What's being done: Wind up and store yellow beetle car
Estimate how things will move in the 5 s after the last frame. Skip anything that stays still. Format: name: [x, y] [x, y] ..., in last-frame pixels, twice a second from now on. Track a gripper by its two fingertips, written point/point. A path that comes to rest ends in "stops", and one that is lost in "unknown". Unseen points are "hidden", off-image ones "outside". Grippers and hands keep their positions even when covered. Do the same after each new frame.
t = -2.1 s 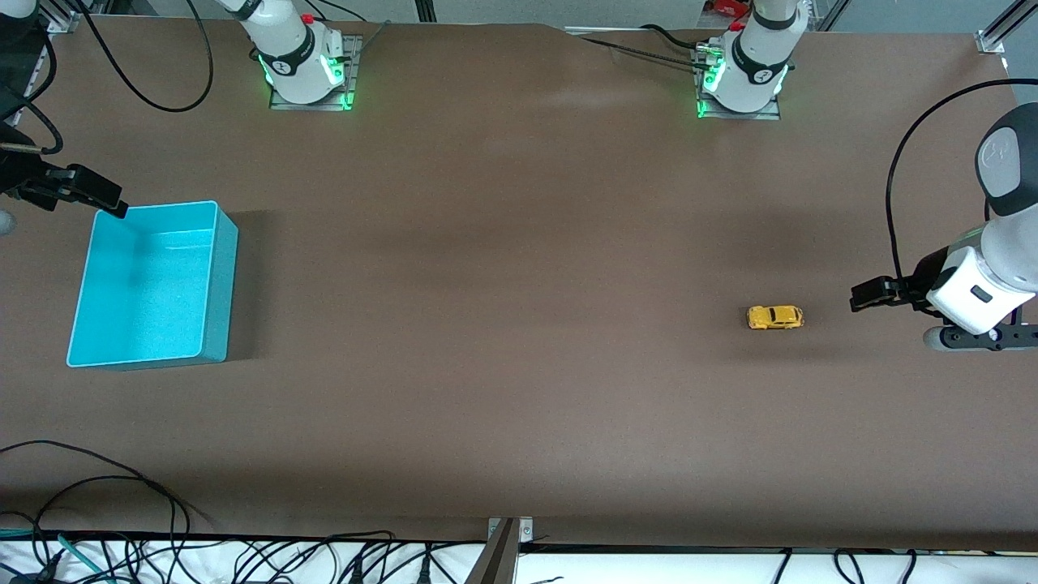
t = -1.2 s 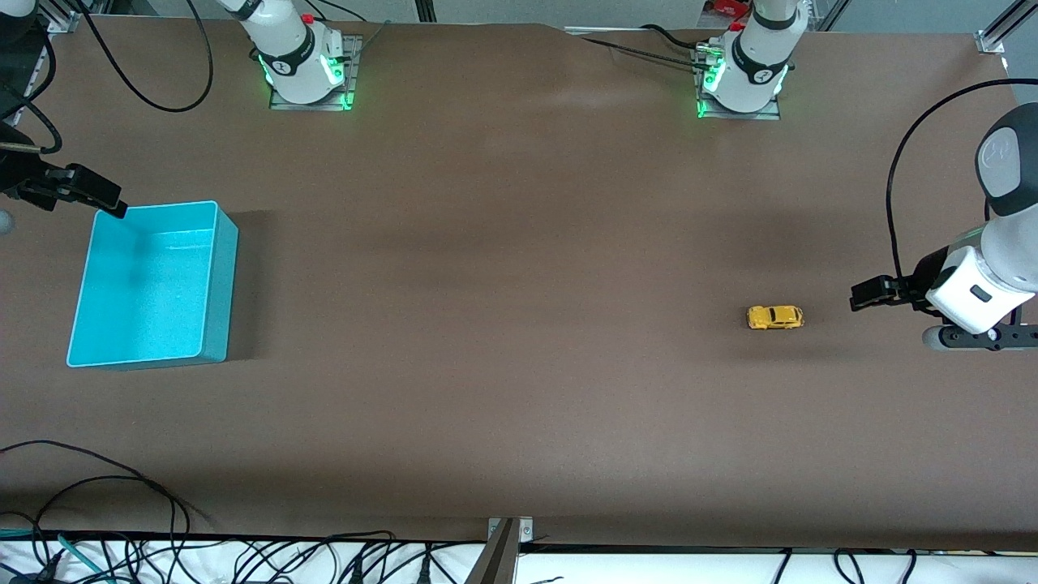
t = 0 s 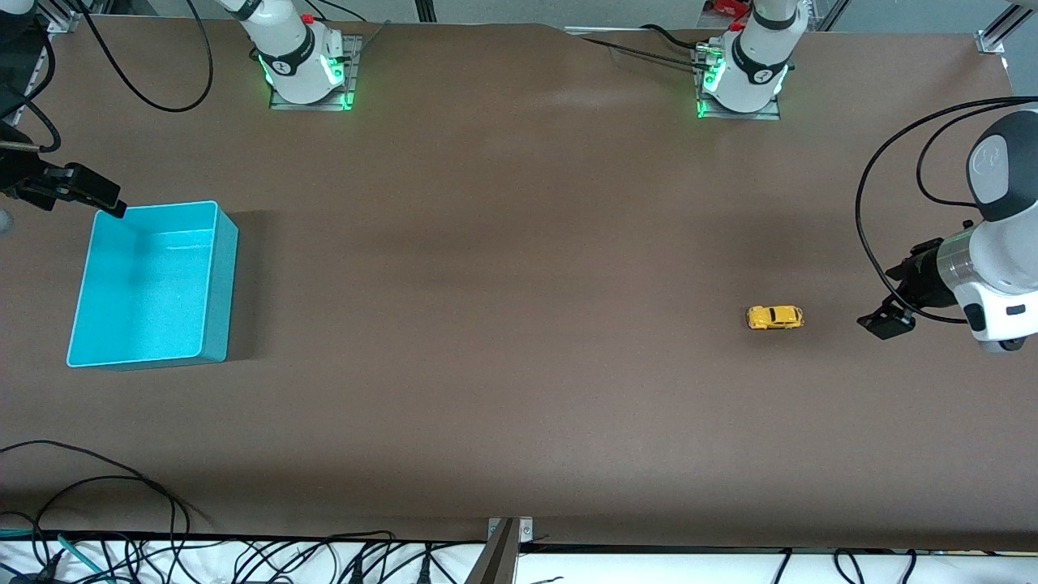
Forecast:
yellow beetle toy car: [775, 318] [775, 318] [775, 318] [775, 318] [775, 318] [775, 318] [775, 318] [775, 318] [775, 317] [763, 320] [741, 321]
robot's left gripper: [863, 322]/[887, 278] [875, 326]/[875, 273] [877, 325]/[869, 272] [849, 323]/[841, 273] [816, 322]/[805, 278] [795, 325]/[789, 282] [786, 333]/[780, 292] [782, 334]/[777, 294] [777, 331]/[774, 298] [775, 329]/[773, 310] [723, 326]/[721, 307]

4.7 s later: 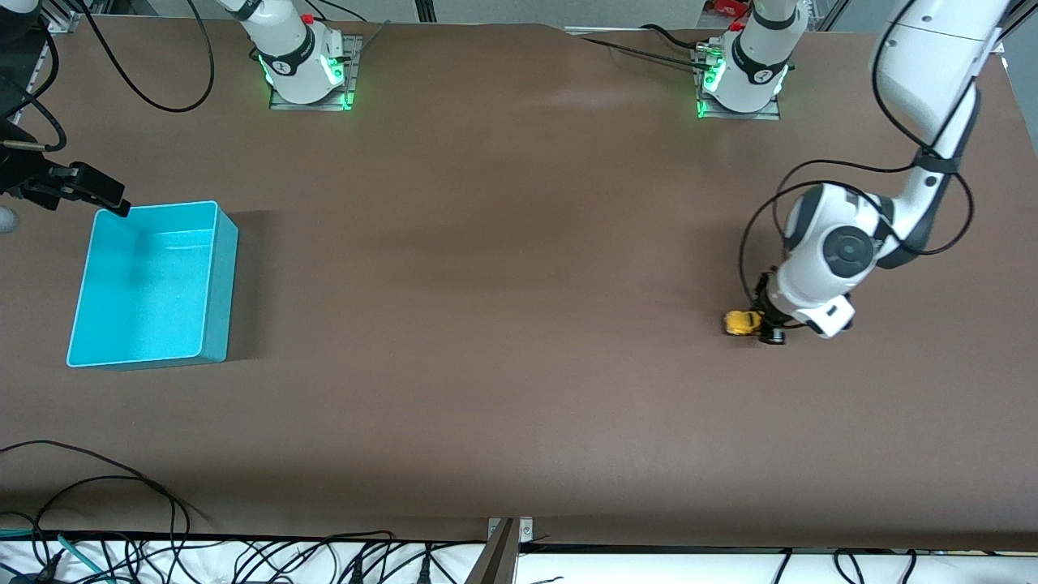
yellow beetle toy car: [751, 323] [733, 319] [716, 315] [739, 318] [763, 320] [782, 321] [791, 323] stops
robot's left gripper: [757, 332]/[755, 313] [710, 322]/[709, 303] [716, 325]/[714, 306] [741, 327]/[739, 308] [765, 329]/[764, 310] [783, 330]/[781, 311] [798, 331]/[795, 312] [798, 331]/[796, 312] [798, 346]/[793, 315] [799, 351]/[793, 314] [801, 355]/[795, 315]

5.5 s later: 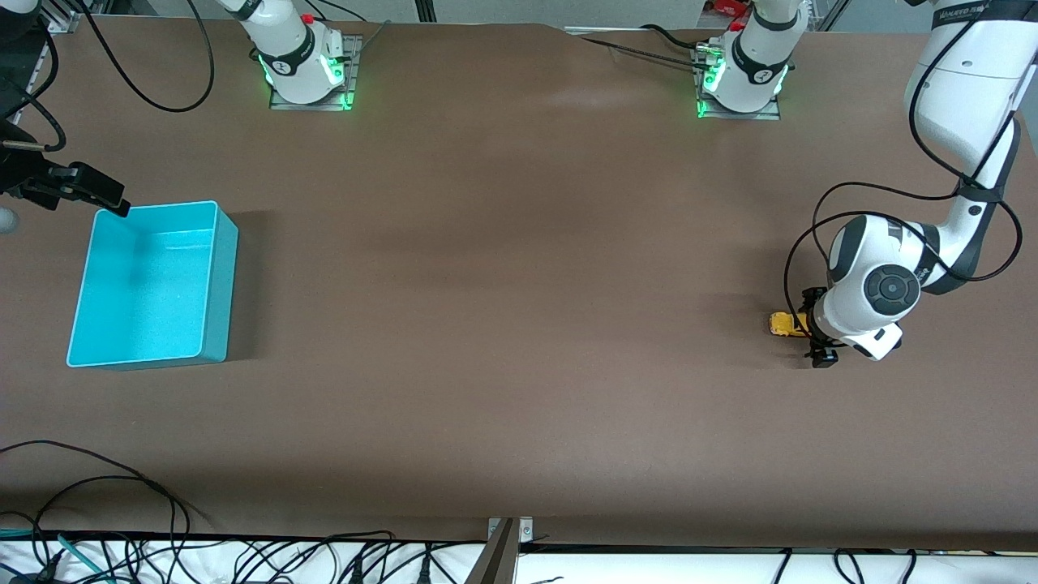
yellow beetle toy car: [798, 324] [798, 324] [798, 324] [783, 323] [768, 322] [618, 305] [421, 283] [316, 271] [300, 268] [285, 264] [277, 263]
robot's left gripper: [807, 354]/[800, 313] [805, 344]/[802, 303] [833, 344]/[832, 302] [841, 329]/[848, 288] [820, 323]/[829, 282] [808, 322]/[818, 282] [823, 327]/[838, 288] [854, 338]/[885, 303] [878, 336]/[922, 311] [891, 322]/[944, 310] [901, 313]/[961, 307]
robot's right gripper: [59, 205]/[124, 210] [59, 205]/[124, 210] [59, 205]/[124, 210] [59, 205]/[124, 210] [59, 205]/[124, 210] [59, 205]/[124, 210] [74, 205]/[138, 209] [93, 209]/[157, 211] [141, 216]/[200, 215] [183, 228]/[233, 239] [210, 222]/[249, 249]

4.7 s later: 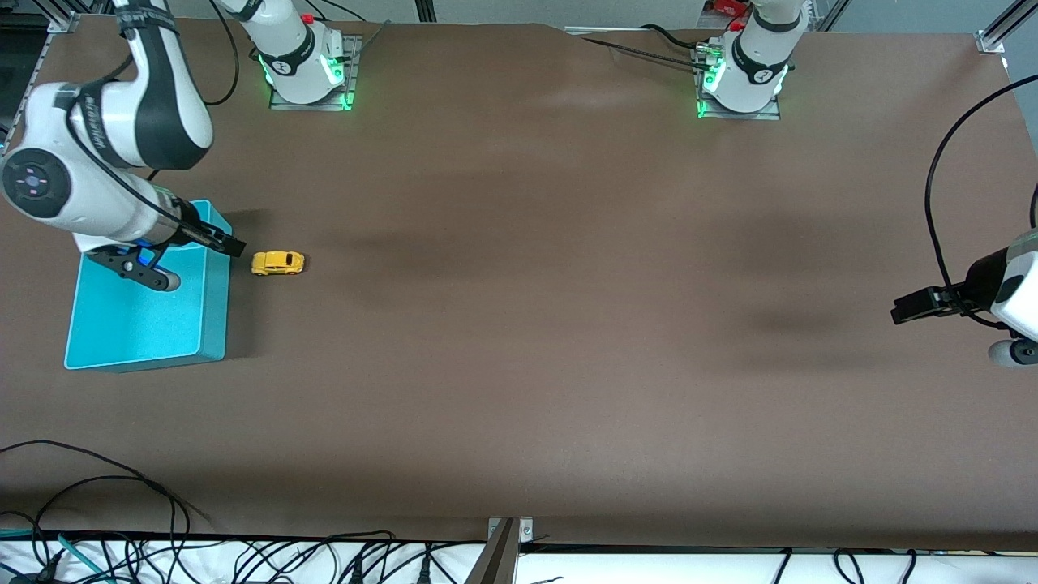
yellow beetle toy car: [277, 263] [277, 263] [277, 263] [277, 263] [278, 262] [284, 260] [259, 260] [188, 261] [160, 267] [166, 273] [174, 275]
robot's left gripper: [897, 316]/[955, 308] [903, 312]/[962, 306] [905, 311]/[964, 305] [910, 311]/[969, 304] [897, 312]/[953, 303] [909, 302]/[964, 294] [913, 301]/[969, 293] [916, 296]/[974, 289] [929, 291]/[988, 283] [921, 291]/[979, 283] [918, 291]/[976, 283]
robot's right gripper: [194, 225]/[238, 246] [224, 227]/[258, 257] [247, 244]/[265, 281] [262, 245]/[269, 282] [271, 245]/[275, 275] [279, 253]/[281, 271] [253, 254]/[259, 274] [171, 260]/[185, 277] [135, 266]/[155, 275] [159, 276]/[179, 280] [149, 280]/[188, 284]

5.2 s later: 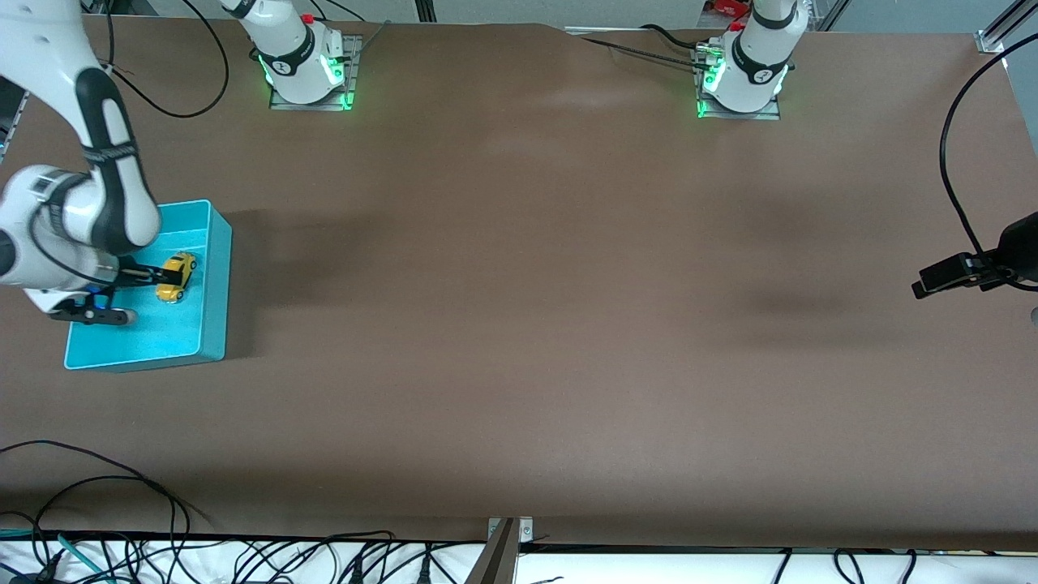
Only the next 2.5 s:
robot's left gripper: [918, 291]/[975, 284] [921, 292]/[978, 284] [941, 291]/[997, 281] [944, 285]/[1000, 275] stops
robot's right gripper: [135, 276]/[180, 280] [85, 259]/[139, 261] [47, 252]/[109, 250] [86, 215]/[146, 214] [85, 202]/[145, 201] [81, 200]/[144, 200]

